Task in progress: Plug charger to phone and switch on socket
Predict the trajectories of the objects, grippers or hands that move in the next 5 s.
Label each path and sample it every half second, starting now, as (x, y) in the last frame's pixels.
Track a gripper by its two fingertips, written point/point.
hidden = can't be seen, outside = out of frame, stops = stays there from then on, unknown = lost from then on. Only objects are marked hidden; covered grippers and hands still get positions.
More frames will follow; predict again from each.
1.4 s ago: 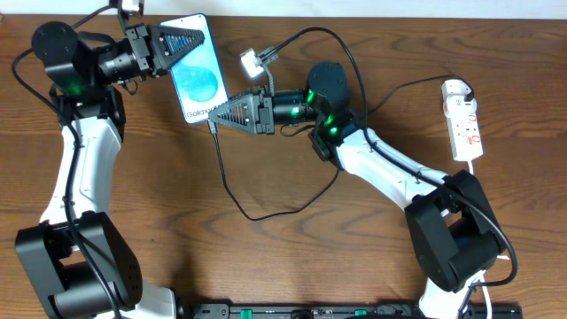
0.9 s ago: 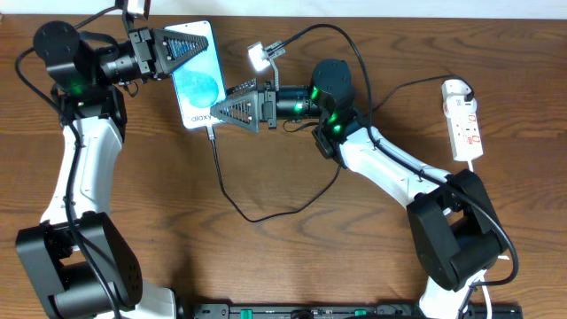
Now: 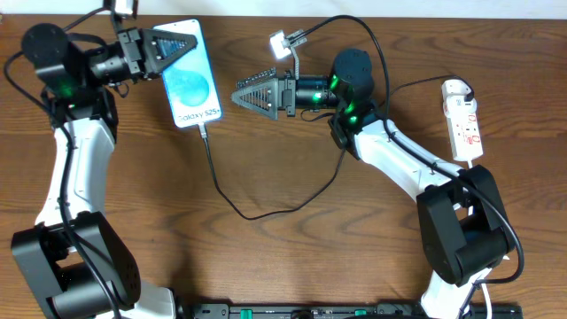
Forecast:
blue-screen smartphone: (188, 74) (184, 76) (181, 79) (182, 91) (190, 116) (199, 141) (202, 152) (204, 158) (207, 163) (204, 164) (202, 165)
black charging cable: (321, 191) (319, 190) (317, 190) (321, 192) (332, 199) (343, 206) (348, 210) (352, 212) stops
robot's left gripper: (193, 41)/(193, 40) (182, 40)/(182, 39) (182, 41)/(182, 41) (189, 60)/(189, 60) (198, 94)/(198, 93) (196, 118)/(197, 118) (194, 131)/(195, 130) (205, 140)/(205, 139) (204, 143)/(205, 142) (200, 144)/(201, 144) (196, 146)/(196, 145)
robot's right gripper: (232, 100)/(237, 89) (241, 101)/(251, 97) (259, 110)/(284, 110) (281, 97)/(317, 93) (286, 98)/(324, 94) stops

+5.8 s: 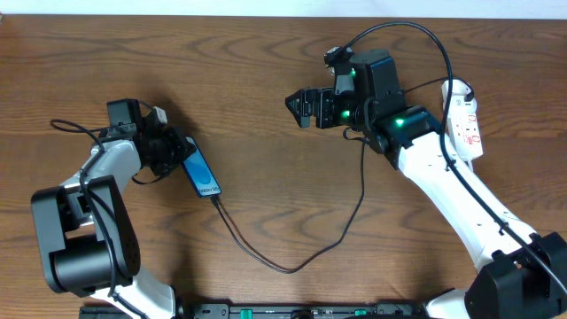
robot's left gripper: (192, 149)/(193, 148) (195, 151)/(196, 150) (194, 154)/(199, 149) (193, 154)/(205, 144) (191, 156)/(207, 142) (191, 159)/(207, 144) (190, 163)/(207, 148) (187, 167)/(205, 151) (186, 167)/(205, 150) (184, 168)/(206, 148) (182, 168)/(207, 146)

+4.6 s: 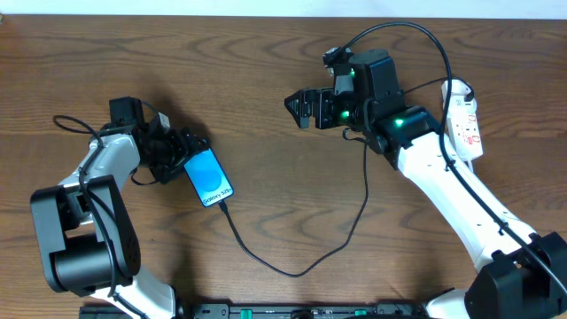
robot's left gripper: (184, 168)/(206, 148) (182, 168)/(207, 146) (164, 157)/(195, 139) (174, 126)/(216, 131) (166, 126)/(210, 131) stops
robot's right gripper: (286, 102)/(323, 96) (286, 102)/(324, 97) (286, 102)/(324, 97) (287, 107)/(325, 102) (288, 110)/(325, 107) (304, 107)/(342, 105) (380, 77)/(421, 84) (463, 86)/(507, 98) (463, 100)/(503, 113) (468, 100)/(510, 108) (464, 99)/(504, 106)

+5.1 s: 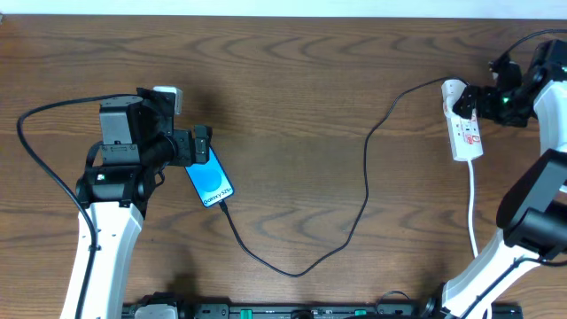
robot's right gripper: (460, 100)/(499, 107) (451, 97)/(486, 102) (451, 96)/(486, 101) (449, 99)/(483, 104) (447, 101)/(481, 107) (446, 101)/(479, 107) stops

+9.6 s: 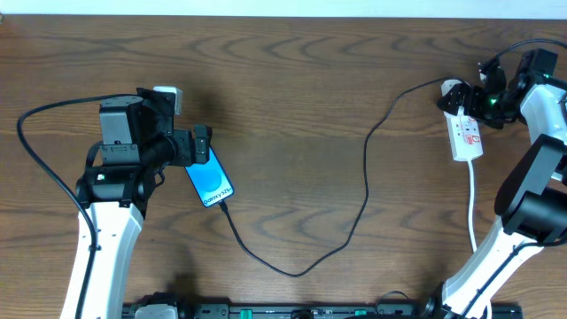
robot's left gripper: (166, 126)/(210, 131) (166, 126)/(210, 131) (166, 126)/(210, 131) (166, 126)/(210, 131) (166, 126)/(210, 131) (166, 126)/(210, 131) (166, 126)/(210, 131) (166, 129)/(210, 134) (162, 141)/(207, 148) (151, 141)/(202, 152) (141, 149)/(194, 158)
robot's right gripper: (443, 96)/(475, 107) (441, 101)/(471, 116) (462, 89)/(499, 105) (486, 87)/(530, 104) (516, 58)/outside stops

